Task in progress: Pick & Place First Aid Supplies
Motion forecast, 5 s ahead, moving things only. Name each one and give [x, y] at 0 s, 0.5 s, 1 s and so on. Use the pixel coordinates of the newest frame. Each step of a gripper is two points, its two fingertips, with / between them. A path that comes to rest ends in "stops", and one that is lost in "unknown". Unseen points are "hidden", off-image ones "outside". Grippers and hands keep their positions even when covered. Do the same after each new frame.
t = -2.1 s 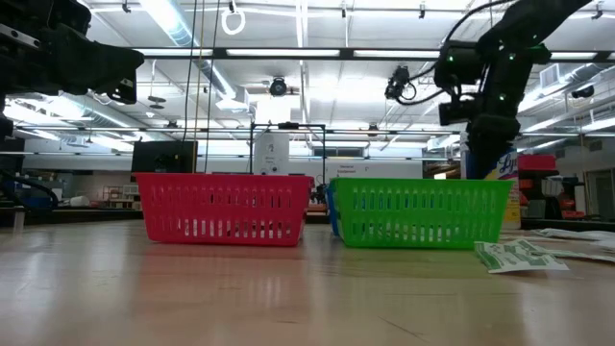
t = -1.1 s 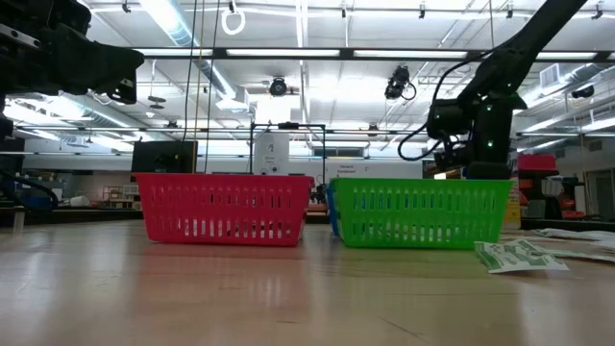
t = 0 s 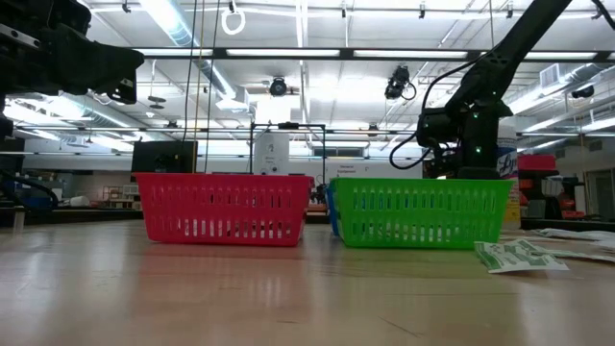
small white packet: hidden hidden hidden hidden hidden [410, 105] [402, 132] [395, 160] [390, 176] hidden hidden
robot's right gripper: [469, 234]/[469, 234] [470, 235]/[470, 235] [465, 220]/[466, 220] [445, 182]/[446, 184] [402, 115]/[401, 121] [387, 78]/[382, 87] [384, 103]/[376, 112] [382, 165]/[373, 171] [383, 172]/[370, 179] [384, 112]/[361, 127] [396, 99]/[384, 112]

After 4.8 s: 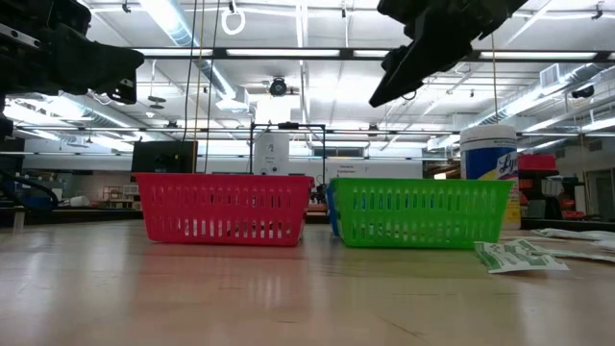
green-printed white packet: [524, 238] [524, 238] [524, 238] [524, 238] [524, 238] [525, 236] [526, 234] [525, 228] [522, 204] [491, 154] [433, 129]
robot's right gripper: [391, 89]/[374, 106] [420, 121]/[410, 131] [488, 186]/[476, 194] [507, 211]/[496, 217] [517, 242]/[504, 241] [518, 242]/[505, 242] [512, 242]/[507, 242] [512, 233]/[506, 233] [504, 207]/[498, 211] [484, 155]/[478, 164] [418, 113]/[412, 127]

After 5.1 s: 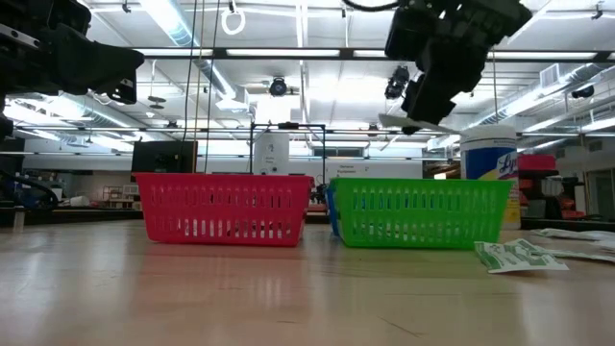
green-printed white packet: [421, 125] [421, 147] [416, 146] [416, 148] hidden hidden hidden hidden hidden hidden hidden
robot's right gripper: [414, 118]/[408, 131] [414, 141]/[408, 152] [408, 138]/[401, 149] [410, 134]/[399, 152] [412, 133]/[399, 153] [412, 133]/[399, 153] [412, 133]/[399, 153] [426, 136]/[409, 155] [469, 134]/[449, 147] [531, 161]/[504, 170] [573, 172]/[532, 181]

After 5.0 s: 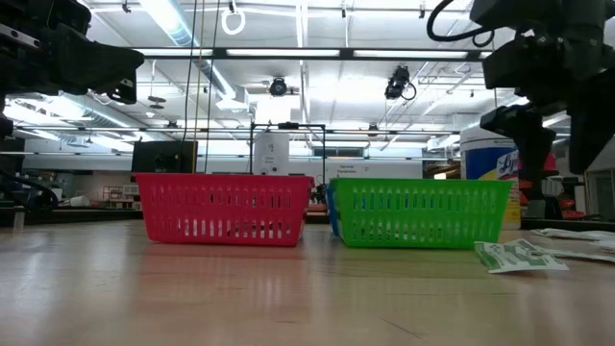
white wrapped bandage: hidden hidden hidden hidden hidden hidden hidden [613, 256] [613, 256] [570, 198] [527, 141]
robot's right gripper: [573, 172]/[532, 181] [596, 168]/[545, 182] outside/[553, 189] outside/[579, 196] outside/[585, 237] outside/[585, 257] outside/[602, 262] outside/[609, 263] outside/[612, 257] outside/[610, 217] [579, 141]/[547, 147]

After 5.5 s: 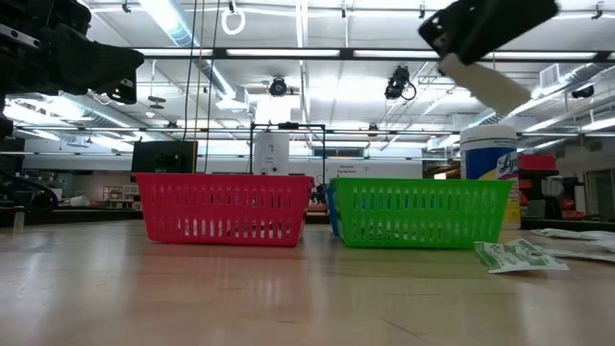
white wrapped bandage: [484, 84] [401, 107] hidden hidden hidden hidden hidden hidden hidden hidden hidden
robot's right gripper: [464, 66]/[445, 76] [376, 84]/[368, 93] [368, 146]/[363, 151] [385, 157]/[376, 163] [404, 150]/[384, 159] [479, 103]/[444, 117] [612, 177]/[537, 185] outside/[556, 212] outside/[561, 232] outside/[571, 249] outside/[593, 252]

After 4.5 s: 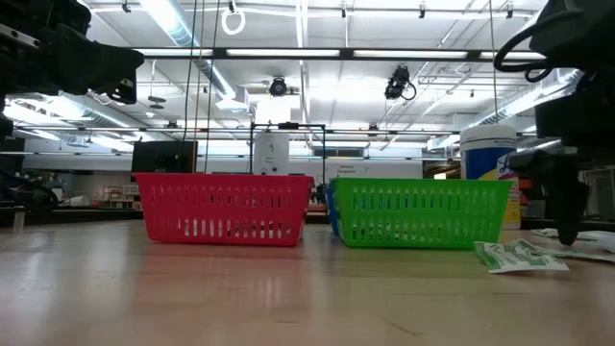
white wrapped bandage: [611, 246] [612, 247] [605, 229] [565, 171] [502, 110] [419, 136] hidden hidden hidden hidden hidden
robot's right gripper: outside/[571, 249] outside/[593, 252] [612, 229]/[578, 229] [588, 179]/[557, 183] [489, 99]/[469, 109] [402, 120]/[391, 128] [396, 147]/[380, 153] [432, 128]/[415, 143] [487, 110]/[453, 130] outside/[529, 107] outside

